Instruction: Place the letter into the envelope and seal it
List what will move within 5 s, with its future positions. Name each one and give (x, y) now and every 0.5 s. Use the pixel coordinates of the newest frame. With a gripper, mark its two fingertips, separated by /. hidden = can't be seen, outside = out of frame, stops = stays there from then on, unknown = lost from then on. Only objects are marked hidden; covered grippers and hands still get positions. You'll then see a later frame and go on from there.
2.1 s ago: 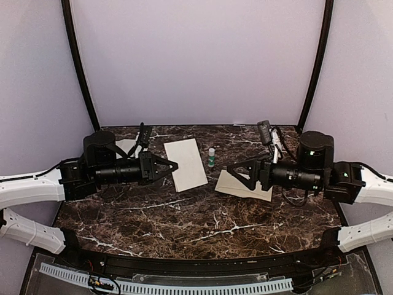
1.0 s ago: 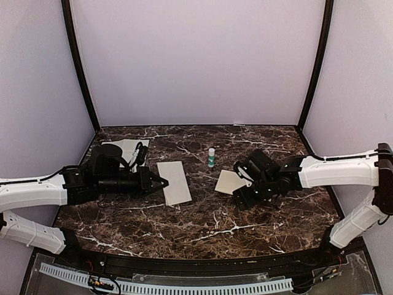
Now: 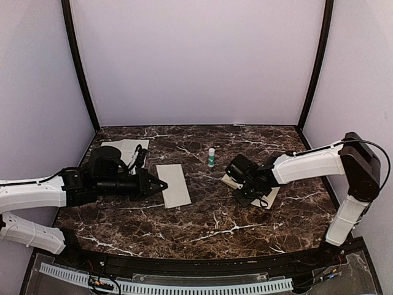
folded white letter: (174, 186) (170, 186) (167, 187) (165, 188) (164, 190) (165, 190) (167, 190) (171, 190) (189, 195) (198, 199) (194, 203)
cream envelope: (251, 189) (237, 198) (223, 207) (220, 209) (220, 209) (219, 209) (215, 209) (212, 208) stops
robot's left gripper: (166, 186)/(166, 185) (164, 185)/(164, 185) (160, 187)/(160, 187) (157, 189)/(157, 189) (157, 190)/(157, 189) (158, 190)/(158, 190) (159, 190)/(159, 190) (162, 189)/(163, 189) (185, 192)/(185, 192) (193, 199)/(193, 199) (185, 201)/(186, 200)
robot's right gripper: (244, 195)/(245, 195) (228, 199)/(229, 199) (194, 201)/(205, 201) (225, 197)/(240, 198) (239, 211)/(252, 212) (236, 213)/(248, 215) (227, 219)/(239, 220) (224, 220)/(237, 221) (234, 201)/(248, 204) (237, 201)/(251, 205) (237, 203)/(251, 206)

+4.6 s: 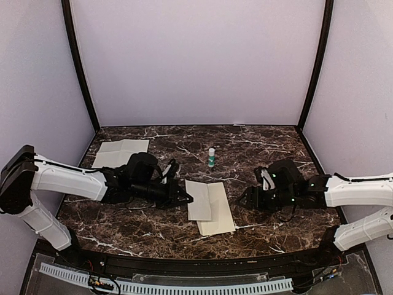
folded white letter: (198, 201) (192, 203) (191, 206) (189, 209) (189, 209) (190, 208) (191, 209) (191, 211) (193, 211) (195, 210) (196, 210)
cream envelope: (212, 208) (212, 208) (211, 209) (210, 209) (210, 209) (209, 209) (208, 209) (207, 209) (207, 208) (205, 209) (204, 209)
robot's left gripper: (191, 200)/(192, 199) (184, 202)/(184, 202) (180, 207)/(181, 207) (178, 211)/(179, 211) (180, 209)/(180, 209) (180, 209)/(180, 209) (181, 209)/(182, 209) (181, 211)/(182, 211) (183, 212)/(183, 212) (185, 211)/(186, 211) (190, 213)/(191, 213)
robot's right gripper: (237, 201)/(251, 205) (237, 203)/(251, 207) (232, 206)/(245, 209) (226, 206)/(239, 209) (222, 205)/(234, 208) (218, 206)/(230, 208) (217, 205)/(229, 208) (216, 205)/(227, 208) (214, 205)/(225, 208) (211, 205)/(222, 207) (209, 205)/(221, 208)

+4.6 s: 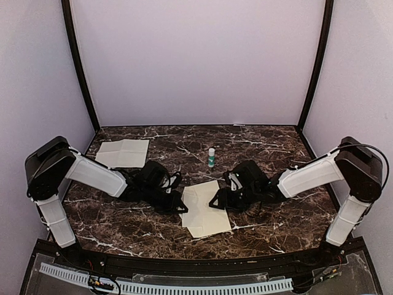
folded white letter: (195, 210) (196, 210) (198, 209) (199, 209) (199, 209) (200, 210) (200, 210) stops
robot's left gripper: (186, 211)/(187, 211) (192, 213)/(193, 213) (195, 211)/(195, 211) (187, 208)/(194, 207) (184, 209)/(194, 210) (185, 210)/(192, 210) (186, 212)/(190, 212) (188, 212)/(190, 212) (190, 213)/(191, 213) (192, 213)/(194, 213) (195, 213)/(196, 213)
robot's right gripper: (210, 205)/(221, 207) (209, 205)/(220, 208) (209, 206)/(221, 209) (216, 203)/(228, 206) (217, 206)/(229, 208) (215, 209)/(225, 211) stops

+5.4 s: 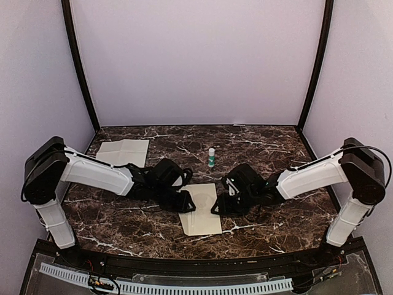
creased white paper sheet: (122, 154) (122, 154) (122, 154) (122, 154) (122, 154) (120, 154) (127, 160) (138, 178) (143, 195) stops
robot's left gripper: (189, 208)/(194, 208) (168, 185)/(183, 184) (153, 196)/(168, 193) (116, 158)/(131, 151) (115, 148)/(131, 146) (115, 151)/(130, 149) (122, 156)/(135, 152) (129, 175)/(142, 171) (129, 186)/(144, 181) (108, 186)/(121, 178) (104, 197)/(115, 187)
robot's right gripper: (212, 211)/(222, 212) (220, 194)/(235, 197) (227, 194)/(243, 198) (228, 192)/(245, 196) (228, 192)/(245, 196) (223, 194)/(241, 197) (217, 191)/(235, 195) (219, 190)/(236, 194) (216, 190)/(231, 192) (195, 177)/(211, 179) (172, 175)/(185, 177)

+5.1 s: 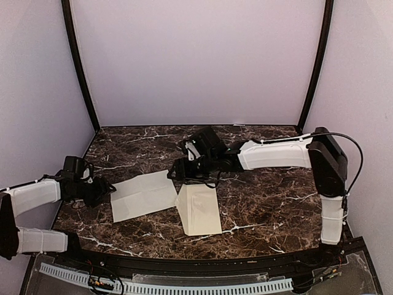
creased white paper sheet: (143, 195) (143, 195) (144, 195) (143, 192) (143, 188) (146, 190) (152, 194) stops
robot's left gripper: (105, 199)/(115, 189) (109, 204)/(117, 194) (111, 202)/(119, 193) (112, 201)/(119, 194) (117, 201)/(122, 195) (125, 204)/(130, 198) (123, 203)/(131, 195) (120, 193)/(131, 187) (139, 204)/(154, 208) (142, 208)/(159, 218) (145, 210)/(157, 217)
robot's right gripper: (168, 176)/(182, 178) (162, 183)/(174, 184) (164, 186)/(177, 187) (160, 187)/(172, 188) (158, 188)/(169, 190) (156, 193)/(168, 194) (158, 182)/(171, 184) (171, 178)/(184, 180) (195, 177)/(209, 179) (213, 176)/(227, 179) (214, 176)/(228, 179)

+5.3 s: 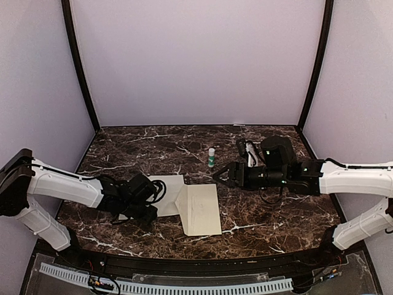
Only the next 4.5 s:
robot's left gripper: (147, 211)/(156, 216) (145, 193)/(159, 198) (120, 190)/(134, 184) (117, 196)/(127, 188) (119, 195)/(129, 188) (121, 194)/(129, 188) (122, 194)/(130, 188) (123, 196)/(130, 190) (123, 191)/(126, 189) (122, 187)/(122, 187)
robot's right gripper: (214, 176)/(228, 180) (208, 181)/(222, 184) (190, 181)/(204, 183) (177, 181)/(189, 183) (176, 185)/(188, 186) (175, 181)/(187, 183) (175, 180)/(187, 181) (173, 179)/(184, 181) stops

